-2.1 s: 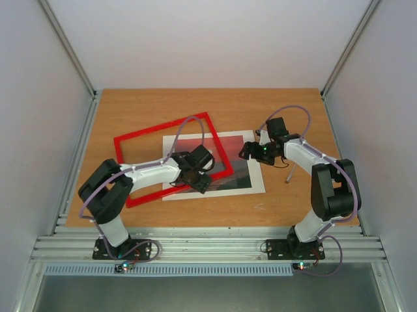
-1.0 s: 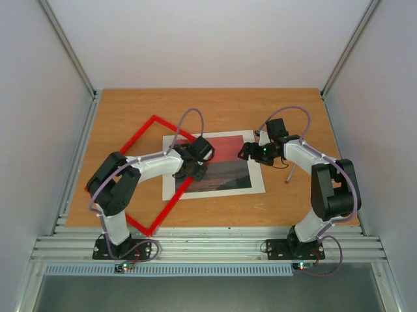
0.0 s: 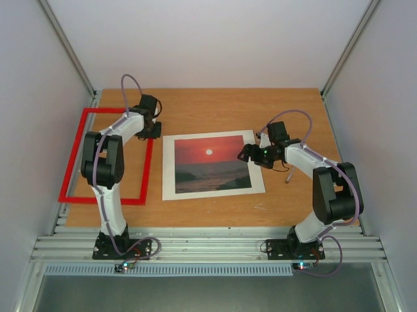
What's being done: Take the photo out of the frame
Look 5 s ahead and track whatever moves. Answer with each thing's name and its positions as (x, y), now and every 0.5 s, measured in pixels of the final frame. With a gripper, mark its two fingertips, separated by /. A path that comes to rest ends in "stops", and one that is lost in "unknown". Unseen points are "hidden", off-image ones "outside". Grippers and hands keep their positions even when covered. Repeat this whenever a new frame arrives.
robot's left gripper: (149, 134)/(154, 135) (147, 138)/(154, 138) (146, 134)/(162, 134) (174, 162)/(193, 168) (176, 176)/(198, 181) (180, 179)/(201, 184) (181, 181)/(203, 187) (168, 180)/(191, 182) (168, 182)/(191, 185) (170, 182)/(193, 186) (180, 182)/(203, 188)
robot's right gripper: (238, 157)/(255, 162) (240, 158)/(257, 163) (245, 161)/(263, 166) (252, 173)/(272, 178) (249, 179)/(269, 185) (244, 179)/(263, 186) (245, 179)/(263, 186) (246, 183)/(265, 189) (243, 183)/(262, 188) (242, 180)/(261, 185) (240, 179)/(257, 183)

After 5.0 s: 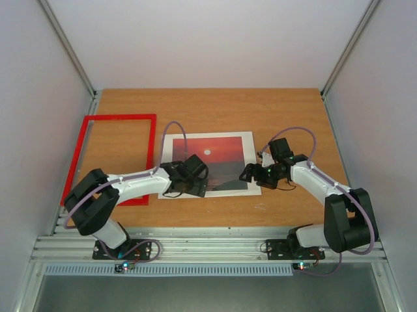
robot's left gripper: (181, 182)/(204, 188) (203, 181)/(223, 192) (209, 182)/(228, 195) (213, 181)/(232, 196) (215, 179)/(233, 194) (216, 179)/(235, 193) (213, 177)/(234, 190) (210, 178)/(231, 188) (210, 178)/(231, 189) (211, 179)/(232, 189) (202, 177)/(223, 185)
robot's right gripper: (240, 178)/(256, 183) (237, 175)/(253, 180) (236, 173)/(251, 179) (235, 172)/(249, 178) (235, 171)/(249, 178) (235, 171)/(249, 177) (241, 173)/(259, 178) (244, 181)/(263, 186) (242, 183)/(261, 188) (241, 180)/(260, 185) (245, 182)/(264, 187)

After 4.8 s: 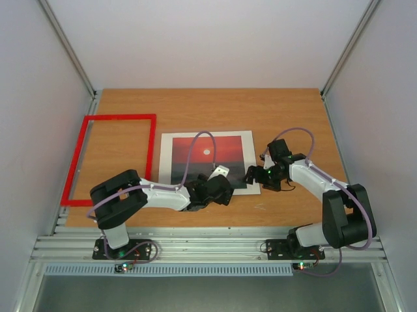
white mat border: (207, 163) (207, 163) (207, 163) (205, 162) (202, 160) (201, 158) (200, 158) (199, 157) (199, 155) (198, 151) (197, 149)
robot's left gripper: (209, 179)/(230, 189) (199, 178)/(221, 185) (200, 179)/(221, 186) (200, 178)/(222, 186) (201, 182)/(222, 190) (212, 181)/(232, 194) (215, 180)/(234, 193) (213, 178)/(233, 189) (208, 174)/(229, 180) (204, 169)/(225, 171) (203, 170)/(224, 171)
robot's right gripper: (243, 181)/(262, 186) (244, 184)/(262, 188) (241, 184)/(259, 188) (239, 182)/(257, 186) (236, 177)/(252, 181) (234, 174)/(249, 179) (232, 172)/(247, 178) (231, 170)/(245, 177) (241, 173)/(258, 178) (249, 182)/(267, 184) (243, 188)/(260, 188)

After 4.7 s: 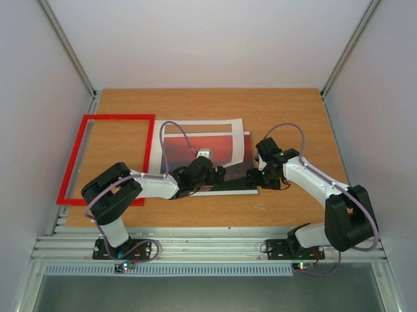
robot's left gripper: (204, 169)/(225, 170) (203, 170)/(224, 172) (204, 171)/(225, 172) (202, 172)/(223, 173) (195, 177)/(216, 179) (195, 178)/(217, 180) (198, 177)/(220, 179) stops
robot's right gripper: (246, 186)/(264, 186) (242, 189)/(259, 189) (244, 189)/(258, 188) (243, 185)/(259, 185) (241, 188)/(257, 188) (240, 188)/(256, 188) (235, 186)/(251, 188) (240, 188)/(257, 190) (240, 190)/(258, 191) (240, 189)/(257, 191) (239, 186)/(257, 188)

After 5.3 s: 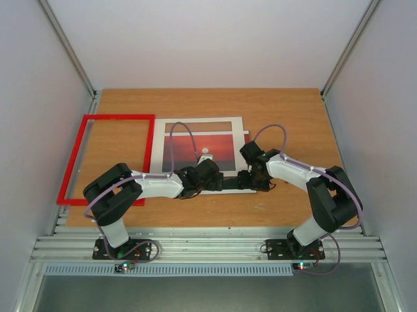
sunset photo: (205, 162) (205, 162) (205, 162) (205, 162) (205, 162) (205, 162) (205, 162) (207, 163) (214, 166) (221, 168) (254, 164)
robot's left gripper: (201, 177)/(222, 180) (201, 177)/(222, 180) (201, 177)/(222, 180) (201, 177)/(223, 180) (201, 177)/(222, 180) (201, 177)/(223, 180) (202, 178)/(223, 181) (200, 180)/(222, 183) (197, 179)/(219, 182) (197, 174)/(219, 176) (190, 169)/(213, 170)
robot's right gripper: (239, 188)/(256, 189) (239, 188)/(256, 189) (240, 185)/(256, 188) (243, 181)/(254, 188) (247, 179)/(253, 186) (246, 174)/(250, 180) (246, 174)/(247, 177) (249, 175)/(249, 175) (254, 170)/(254, 170) (257, 171)/(257, 171) (271, 157)/(272, 157)

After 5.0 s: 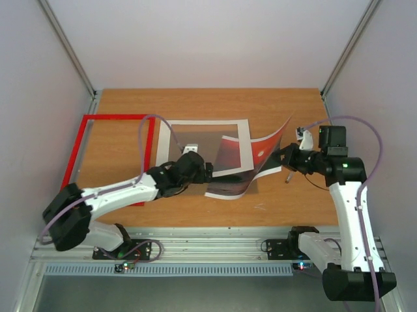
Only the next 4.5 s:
sunset photo: (257, 164) (270, 145) (232, 137) (191, 126) (180, 138) (202, 156) (207, 157) stops
robot's left gripper: (189, 167)/(212, 168) (165, 164)/(189, 164) (146, 165)/(171, 164) (124, 169)/(151, 166) (125, 170)/(152, 167) (131, 170)/(158, 168) (136, 173)/(162, 170) (132, 175)/(156, 168) (109, 172)/(133, 163) (84, 177)/(109, 168)
robot's right gripper: (273, 155)/(273, 156) (282, 133)/(283, 133) (241, 122)/(242, 122) (186, 100)/(186, 100) (215, 130)/(215, 130) (239, 156)/(239, 156) (249, 164)/(249, 165) (250, 164)/(257, 169) (270, 148)/(293, 156) (292, 154)/(319, 159)

